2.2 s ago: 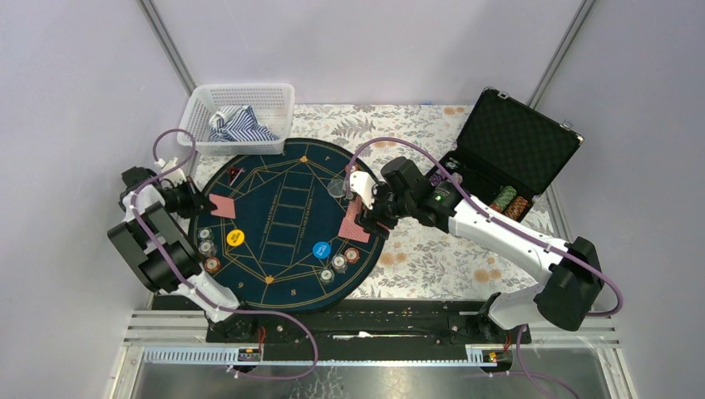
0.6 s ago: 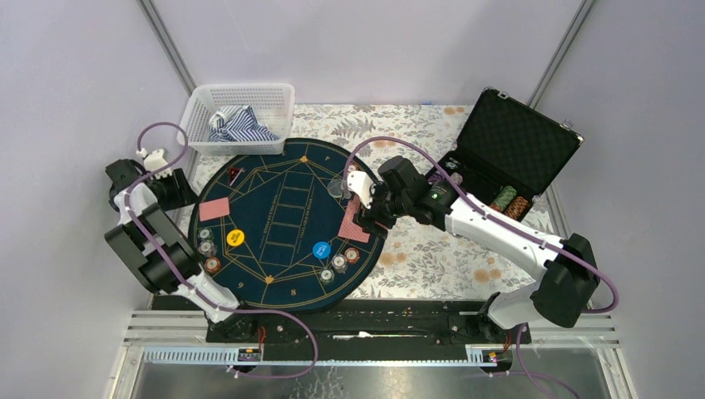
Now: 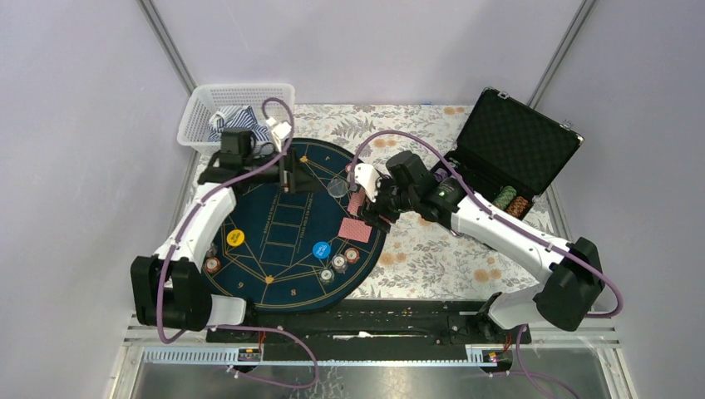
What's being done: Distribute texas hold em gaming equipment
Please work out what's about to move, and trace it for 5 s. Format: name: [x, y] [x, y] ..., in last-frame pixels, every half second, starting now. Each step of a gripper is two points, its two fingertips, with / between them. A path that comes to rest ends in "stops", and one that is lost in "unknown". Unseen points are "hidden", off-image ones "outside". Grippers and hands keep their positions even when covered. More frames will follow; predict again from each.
red-backed playing card: hidden [355, 204] [353, 205] [351, 205] [349, 202] [325, 187] [315, 163] [320, 150] [332, 156] [338, 159] [337, 160]
left gripper: [318, 180]/[315, 186] [350, 196]/[346, 201] [349, 199]/[347, 201] [350, 198]/[347, 200] [345, 199]/[344, 200] [318, 186]/[317, 187] [309, 163]/[307, 164] [317, 150]/[316, 152] [328, 156]/[327, 157] [329, 158]/[327, 163] [324, 145]/[318, 154]

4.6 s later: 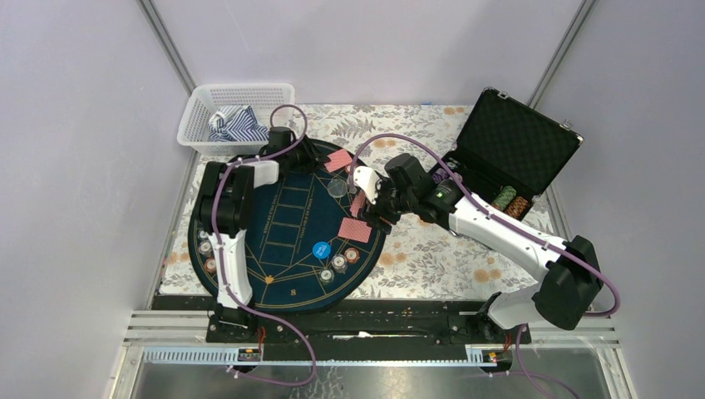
red-backed playing card: hidden hidden hidden [355, 206] [353, 205] [352, 206] [345, 201] [326, 194] [339, 210] [353, 227] [355, 229]
left gripper: [328, 158]/[325, 165] [323, 142]/[317, 151] [341, 181]/[337, 187] [352, 201]/[349, 202] [351, 201]/[349, 202] [353, 204]/[351, 205] [341, 199]/[340, 200] [318, 193]/[316, 194] [335, 207]/[333, 209] [352, 222]/[350, 224] [331, 200]/[326, 207]

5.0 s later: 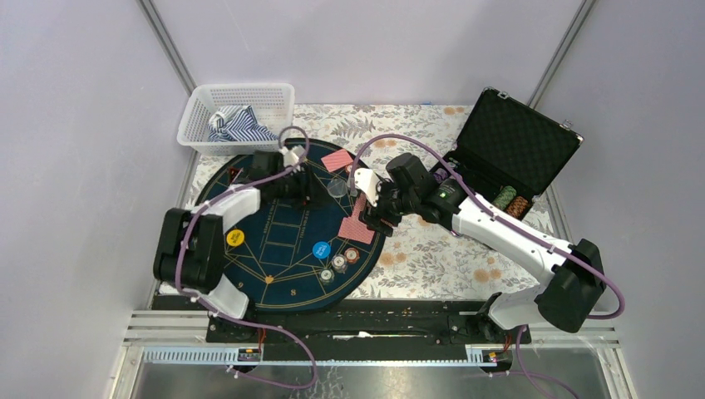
red-backed playing card: hidden hidden hidden hidden hidden hidden [354, 209] [355, 208] [350, 207] [343, 204] [306, 190]
left gripper: [329, 198]/[324, 205] [349, 206]/[345, 210] [354, 210]/[352, 213] [351, 208]/[348, 210] [343, 203]/[341, 205] [353, 209]/[351, 211] [345, 204]/[343, 206] [351, 210]/[349, 212] [347, 205]/[345, 208] [341, 204]/[340, 205] [302, 191]/[301, 193]

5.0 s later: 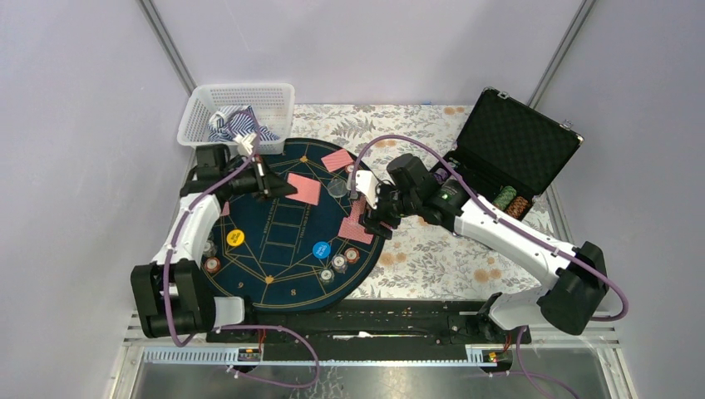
red-backed playing card: [303, 188] [240, 197] [214, 207] [212, 208] stops
red-backed playing card: hidden hidden hidden hidden hidden hidden hidden hidden [357, 208] [352, 206] [342, 189]
left gripper: [298, 190]/[297, 192] [239, 199]/[237, 202] [212, 209]/[211, 212] [207, 210]/[206, 213] [203, 205]/[200, 212] [219, 191]/[215, 200] [299, 179]/[293, 188] [345, 191]/[341, 197] [355, 201]/[352, 203] [352, 200]/[351, 202] [341, 185]/[340, 188]

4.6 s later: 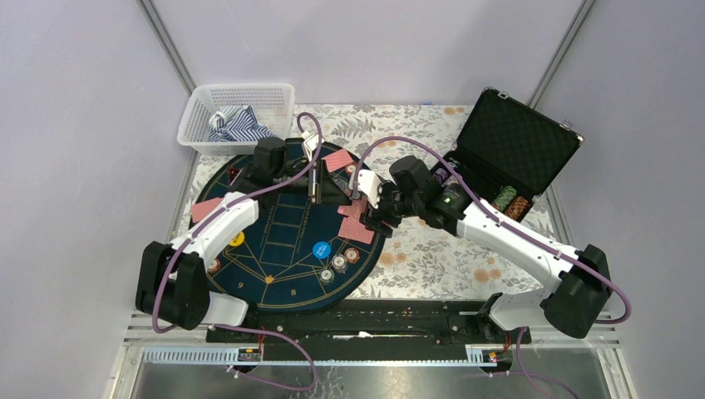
red-backed playing card: [351, 206] [339, 183] [326, 160] [332, 147] [334, 151] stops
deck of red-backed cards: [359, 208] [362, 203] [365, 197] [367, 195] [366, 196] [366, 197] [360, 195] [356, 195] stops
left gripper: [352, 201]/[351, 203] [337, 180]/[336, 182] [322, 159]/[320, 161] [329, 148]/[328, 149] [332, 149]/[331, 151] [334, 151]/[331, 155] [332, 161]/[328, 167] [338, 177]/[333, 182] [352, 199]/[350, 201] [344, 192]/[341, 196] [346, 193]/[342, 197]
right gripper: [360, 215]/[367, 219] [363, 209]/[370, 214] [367, 204]/[373, 208] [368, 202]/[374, 206] [367, 203]/[374, 207] [367, 204]/[373, 208] [362, 201]/[369, 206] [358, 201]/[365, 205] stops

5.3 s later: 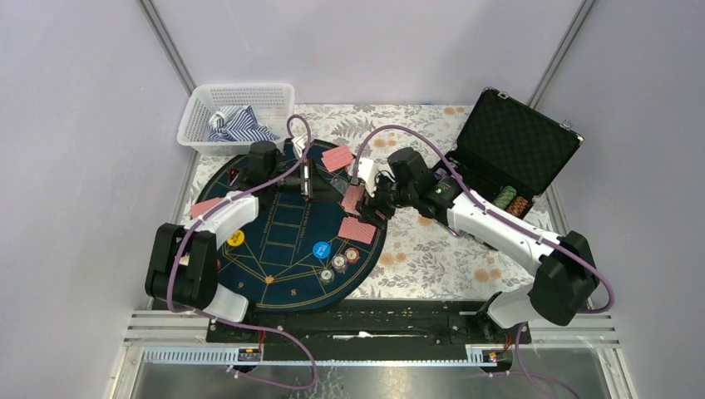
red-backed card with black pips: [352, 197] [351, 197] [351, 198] [349, 196] [344, 192] [312, 177] hidden hidden hidden [297, 174] [297, 174]
left gripper: [345, 195]/[342, 198] [345, 193]/[343, 196] [347, 199]/[346, 201] [345, 197]/[344, 198] [335, 194]/[334, 195] [302, 179]/[301, 181] [279, 170]/[276, 172] [294, 180]/[291, 181] [304, 177]/[301, 178] [310, 179]/[302, 177] [311, 170]/[299, 168]

